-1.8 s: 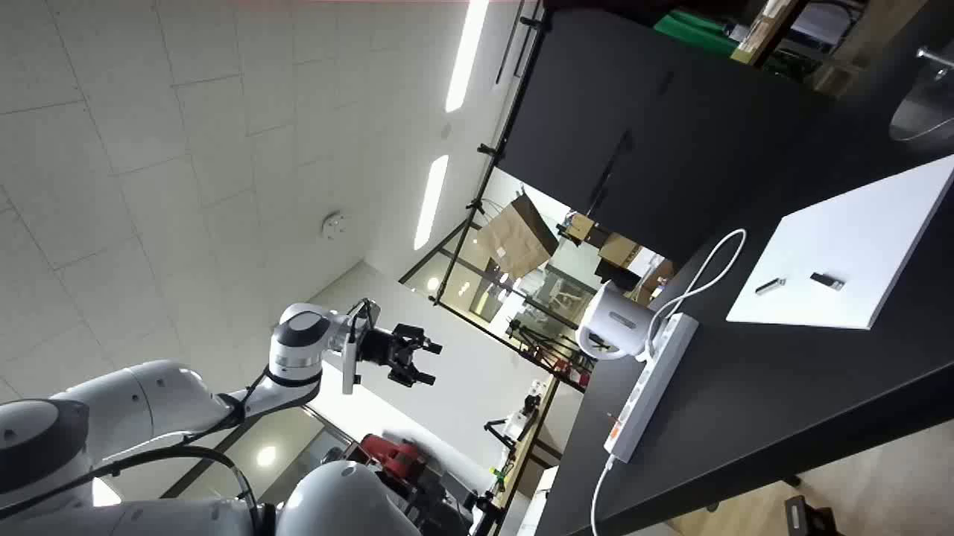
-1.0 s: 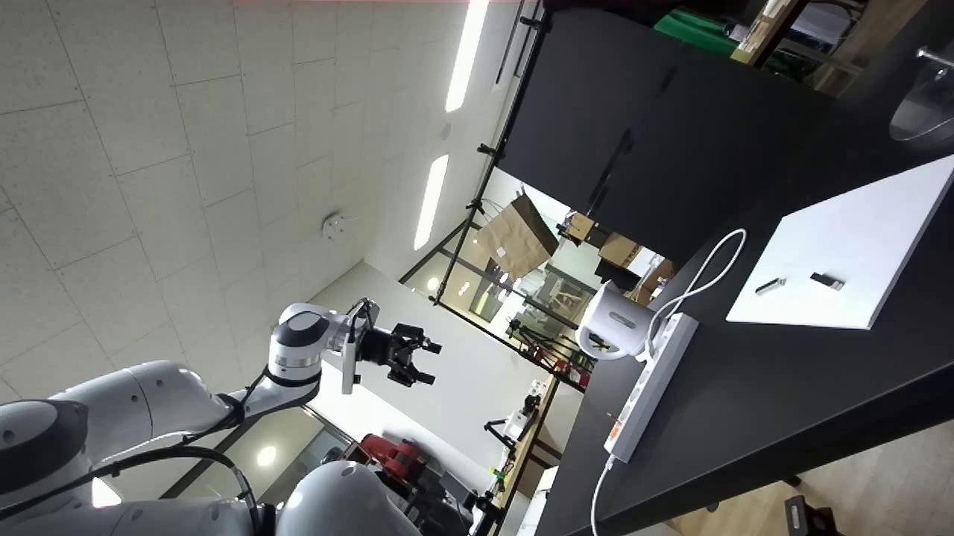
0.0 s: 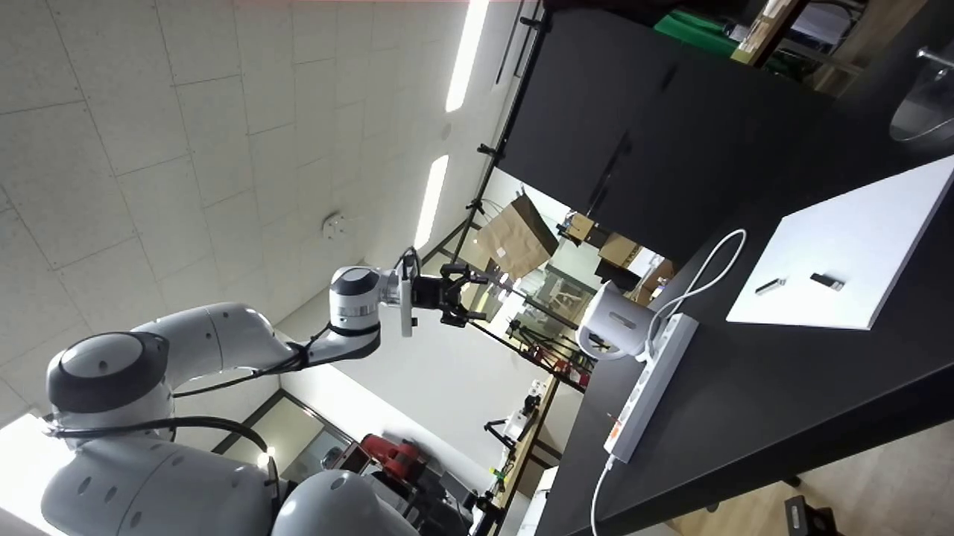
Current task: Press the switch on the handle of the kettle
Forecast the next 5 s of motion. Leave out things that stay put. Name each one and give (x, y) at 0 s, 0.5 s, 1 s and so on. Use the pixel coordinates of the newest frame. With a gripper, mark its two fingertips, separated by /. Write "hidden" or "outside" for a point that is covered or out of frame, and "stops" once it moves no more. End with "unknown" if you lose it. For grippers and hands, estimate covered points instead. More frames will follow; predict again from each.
gripper: (487, 283)/(485, 316) (485, 285)/(483, 319) (487, 279)/(486, 312) (511, 266)/(512, 284) (528, 286)/(527, 289) (538, 300)/(538, 300) (539, 302)/(539, 302) (540, 302)/(540, 302) (551, 315)/(551, 315) (560, 320)/(560, 321) (565, 325)/(565, 325)

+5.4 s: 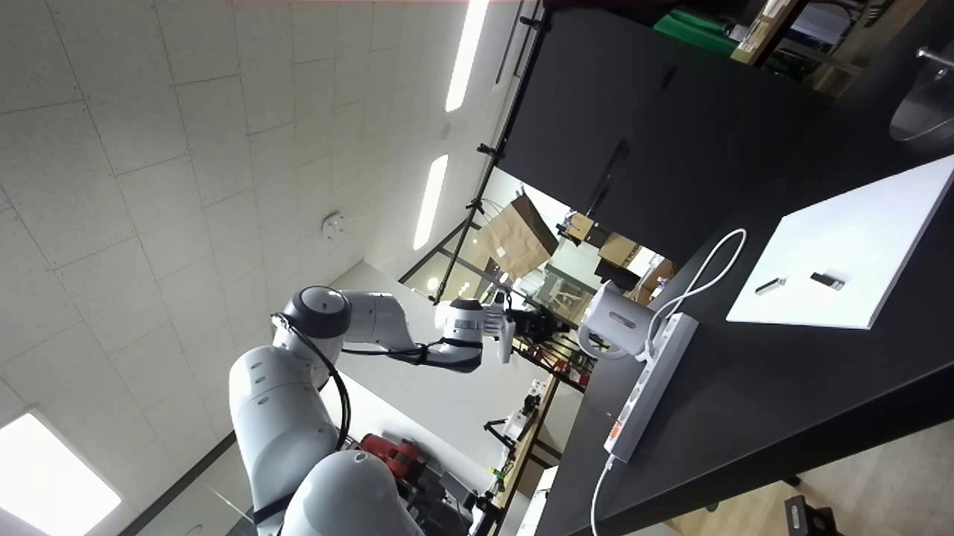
gripper: (570, 329)/(569, 329) (573, 328)/(573, 328) (577, 330)/(577, 330) (578, 330)/(578, 330) (570, 327)/(570, 327) (570, 329)/(570, 329) (576, 331)/(576, 332) (578, 332)/(578, 332) (578, 328)/(578, 329) (560, 314)/(560, 314) (549, 300)/(546, 312)

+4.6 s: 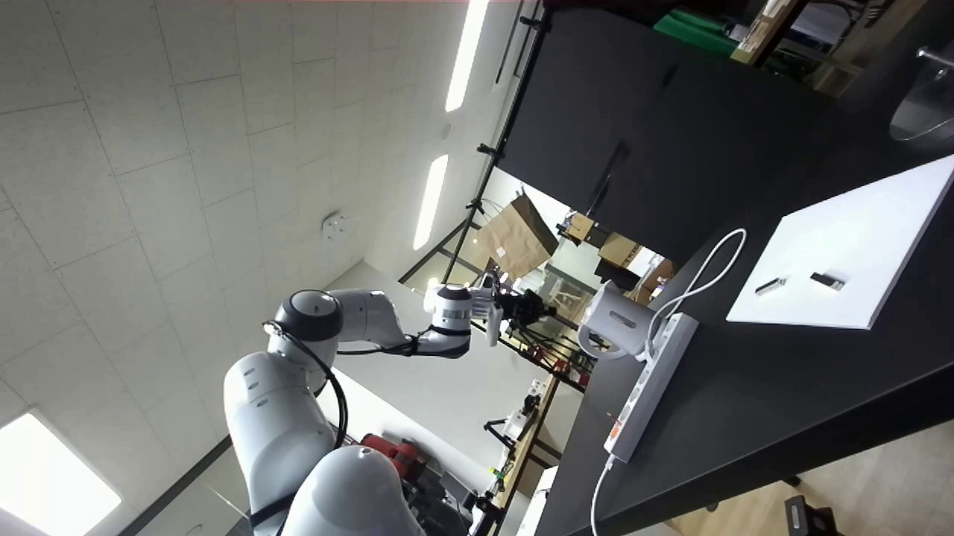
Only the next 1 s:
gripper: (556, 311)/(556, 313) (548, 298)/(545, 312) (544, 293)/(541, 315)

